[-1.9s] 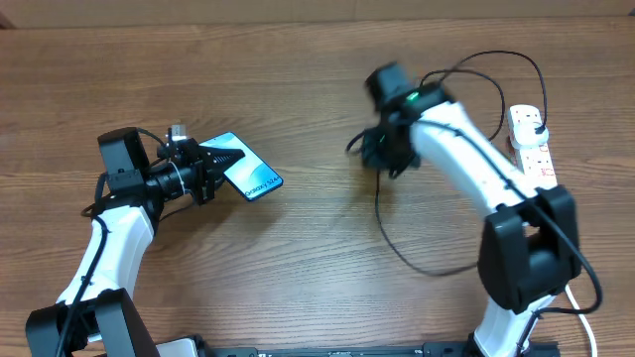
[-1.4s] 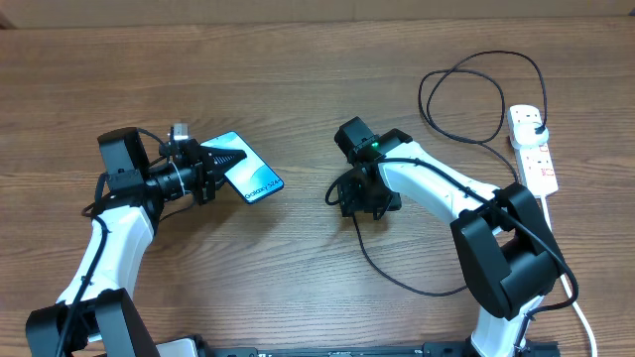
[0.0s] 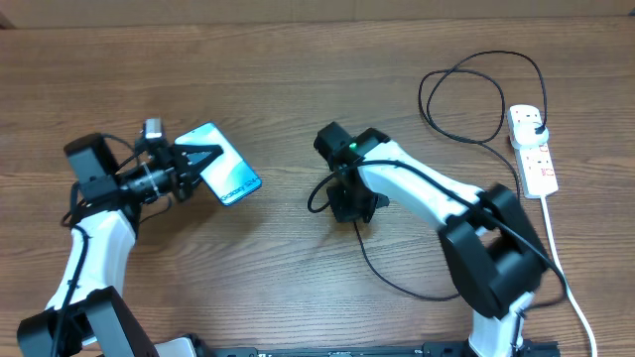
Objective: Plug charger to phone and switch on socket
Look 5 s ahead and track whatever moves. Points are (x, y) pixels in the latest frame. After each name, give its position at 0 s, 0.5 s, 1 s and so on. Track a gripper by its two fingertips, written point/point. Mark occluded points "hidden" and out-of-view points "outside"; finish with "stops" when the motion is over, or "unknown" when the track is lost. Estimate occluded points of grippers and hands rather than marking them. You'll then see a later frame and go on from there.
blue-screen Galaxy smartphone: (217, 164) (269, 129) (296, 116) (307, 117) (317, 119) (324, 120) (326, 122) (325, 123) (324, 124) (322, 120) (321, 119)
black charger cable plug: hidden (319, 205) (323, 203) (330, 198) (337, 193) (331, 186) (330, 182) (331, 181) (331, 180) stops
robot's left gripper: (223, 149)/(223, 149) (279, 102)/(279, 101) (310, 107)/(310, 106) (318, 109)/(318, 109) (325, 105)/(325, 105) (332, 107)/(332, 106) (335, 109)/(335, 109) (335, 111)/(335, 111) (335, 112)/(335, 112) (333, 108)/(333, 108) (333, 107)/(333, 107)
robot's right gripper: (353, 217)/(354, 217) (350, 230)/(350, 230) (326, 231)/(326, 231) (327, 219)/(327, 219) (349, 235)/(349, 235) (345, 229)/(345, 229) (341, 224)/(341, 224) (341, 223)/(341, 223) (341, 221)/(341, 221) (333, 216)/(333, 216) (337, 214)/(337, 214)

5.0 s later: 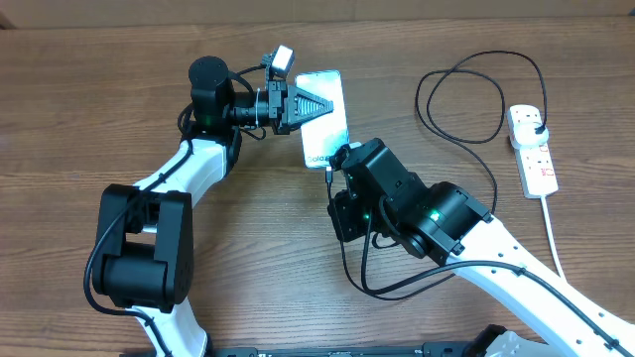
robot's right gripper: (337, 214)/(337, 214) (337, 216)/(337, 216) (341, 218)/(341, 218) (345, 217)/(345, 217) (345, 214)/(345, 214) (343, 214)/(343, 214) (343, 215)/(343, 215) (342, 213)/(342, 213) (345, 210)/(345, 210) (341, 206)/(341, 206) (334, 201)/(345, 196)

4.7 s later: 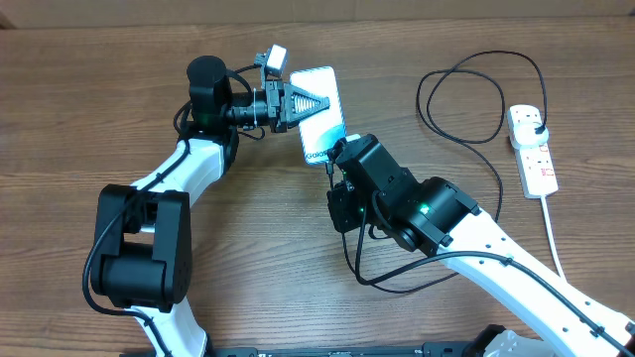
blue-screen Galaxy smartphone: (319, 115) (320, 118) (320, 120) (317, 117) (337, 118) (376, 132) (367, 156) (343, 178) (351, 190) stops
black charger cable plug: (329, 169) (329, 171) (328, 174) (325, 172) (344, 172) (380, 185) (365, 207) (337, 225) (346, 234) stops
robot's left gripper: (329, 103)/(329, 103) (332, 108)/(332, 107) (332, 108)/(332, 108) (331, 109)/(331, 109) (331, 104)/(332, 104) (414, 125)/(414, 125) (356, 165)/(356, 165) (354, 161)/(354, 161) (354, 184)/(366, 182) (340, 185)/(374, 178) (333, 181)/(369, 177)
robot's right gripper: (338, 203)/(338, 203) (334, 202)/(346, 196) (328, 197)/(332, 195) (328, 192)/(328, 192) (308, 186)/(339, 172) (404, 198)/(469, 173) (448, 206)/(516, 185) (381, 171)/(444, 163) (373, 173)/(435, 166) (374, 175)/(436, 168) (375, 178)/(437, 171)

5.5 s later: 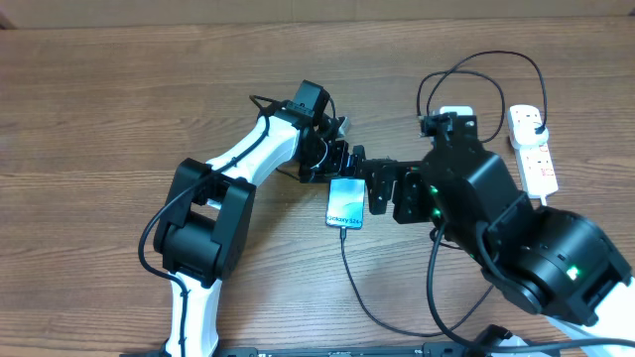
robot's left gripper: (330, 179)/(367, 176) (329, 179)/(366, 176) (280, 160)/(321, 154) (113, 156)/(189, 148) (74, 224)/(155, 215) (52, 246)/(136, 229) (1, 340)/(92, 302) (1, 341)/(91, 304) outside/(81, 347) outside outside
robot's right gripper: (373, 178)/(435, 171) (359, 182)/(419, 174) (402, 174)/(417, 175) (583, 149)/(585, 152) (574, 161)/(574, 161) (553, 150)/(553, 150) (550, 146)/(550, 146) (534, 151)/(534, 151) (561, 142)/(561, 142) (548, 145)/(548, 145) (527, 156)/(527, 156)

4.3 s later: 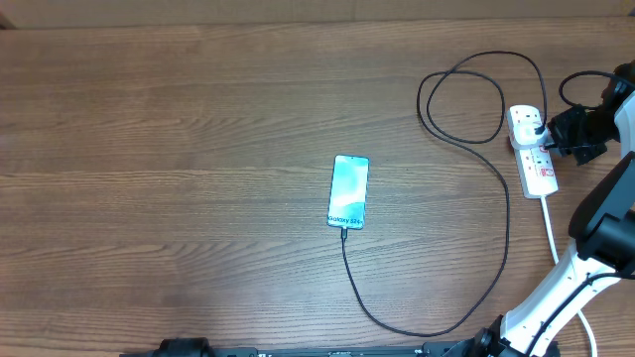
robot's right gripper: (551, 144)/(551, 144) (540, 151)/(540, 151) (607, 102)/(607, 102) outside (561, 266)/(577, 229) (583, 355)/(633, 266) (535, 352)/(606, 236) (516, 302)/(572, 253) (493, 217)/(567, 179) (448, 257)/(505, 219) (437, 226)/(495, 192)

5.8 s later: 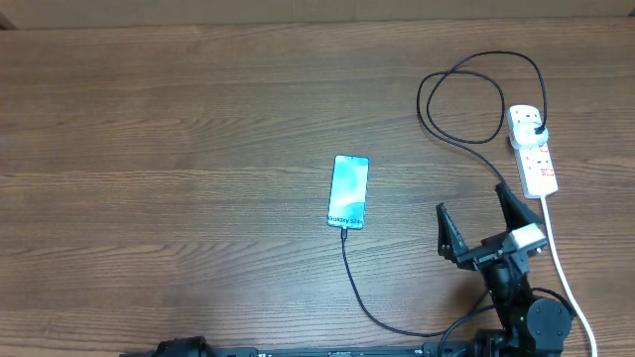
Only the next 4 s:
robot's left gripper: outside outside outside outside (89, 281)/(158, 262) (153, 218)/(207, 211) (169, 209)/(223, 210) (175, 208)/(229, 212) (175, 208)/(229, 212)

